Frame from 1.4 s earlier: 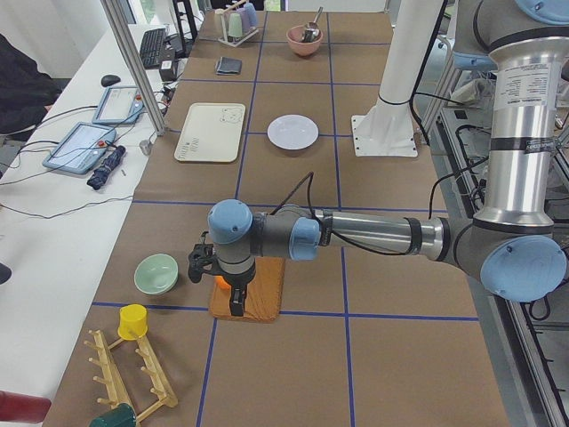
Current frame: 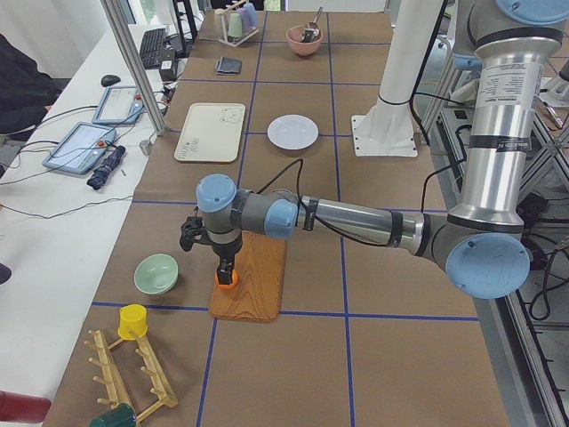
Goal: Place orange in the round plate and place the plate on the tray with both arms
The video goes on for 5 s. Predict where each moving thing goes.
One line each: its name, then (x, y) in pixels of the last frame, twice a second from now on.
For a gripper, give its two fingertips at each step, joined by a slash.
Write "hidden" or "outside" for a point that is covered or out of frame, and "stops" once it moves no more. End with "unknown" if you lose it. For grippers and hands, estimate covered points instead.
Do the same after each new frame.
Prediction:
orange fruit: (227, 278) (227, 278) (227, 278) (227, 277) (227, 275) (227, 275) (227, 275) (226, 273) (224, 267) (221, 262) (236, 221)
robot's left gripper: (229, 282)/(235, 254) (222, 282)/(226, 256) (223, 279)/(228, 255) (223, 280)/(228, 257) (223, 274)/(228, 250) (219, 276)/(225, 251) (219, 280)/(224, 255) (224, 283)/(229, 258) (230, 286)/(235, 262) (227, 278)/(231, 260) (216, 233)/(218, 216)

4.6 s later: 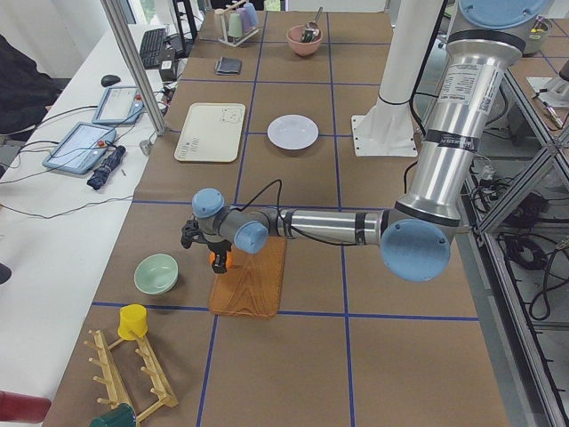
orange fruit: (220, 260) (242, 205) (263, 151) (278, 124) (286, 128) (290, 131) (292, 134) (292, 134) (292, 134) hidden hidden
robot's left gripper: (224, 270)/(228, 252) (220, 211)/(221, 194) (263, 146)/(260, 134) (288, 129)/(284, 118) (292, 135)/(289, 125) (294, 139)/(291, 128) (290, 137)/(287, 123) (255, 143)/(254, 127) (227, 162)/(225, 144) (220, 168)/(217, 150) (219, 169)/(217, 151)
robot's right gripper: outside outside outside (281, 0)/outside (281, 0)/outside (278, 3)/outside (265, 21)/(268, 18) (269, 60)/(274, 59) (275, 92)/(281, 93) (284, 106)/(288, 109) (290, 111)/(293, 115)

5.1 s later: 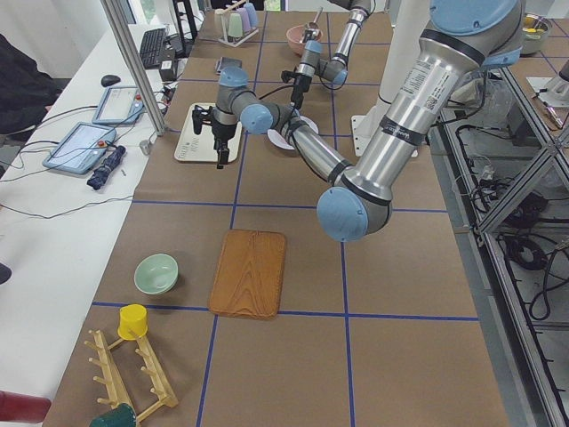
orange fruit: hidden hidden hidden hidden hidden (277, 143) hidden hidden hidden (203, 127) (203, 128)
round white plate: (293, 132) (293, 132) (293, 133) (293, 133) (287, 135) (281, 138) (259, 121) (240, 120) (221, 122) (208, 125) (209, 125)
robot's left gripper: (219, 169)/(217, 151) (220, 172)/(217, 155) (221, 175)/(218, 158) (222, 177)/(219, 159) (222, 177)/(219, 160) (222, 178)/(218, 161) stops
robot's right gripper: (290, 111)/(294, 115) (294, 115)/(297, 119) (295, 118)/(298, 122) (294, 121)/(298, 125) (291, 122)/(294, 126) (287, 122)/(288, 123) (265, 108)/(266, 109) (231, 105)/(232, 106) (217, 111)/(218, 112) (220, 111)/(223, 112) (231, 88)/(239, 83)

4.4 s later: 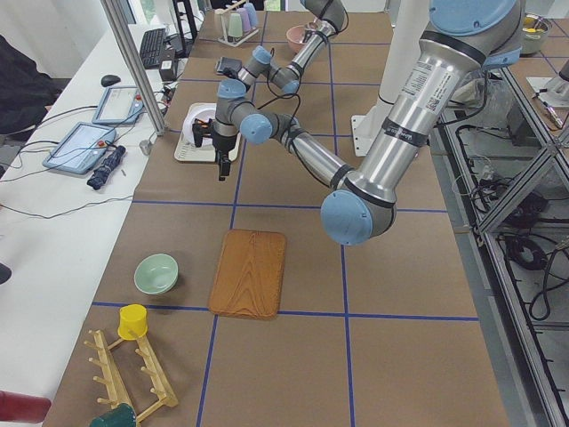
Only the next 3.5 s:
robot's left gripper: (221, 180)/(218, 163) (221, 181)/(218, 164) (224, 185)/(221, 168) (233, 209)/(233, 189) (232, 261)/(239, 235) (236, 311)/(243, 280) (238, 324)/(244, 292) (235, 322)/(242, 290)
robot's right gripper: (219, 113)/(221, 114) (227, 96)/(234, 93) (247, 62)/(250, 53) (269, 24)/(267, 13) (276, 13)/(275, 5) (278, 7)/outside stops

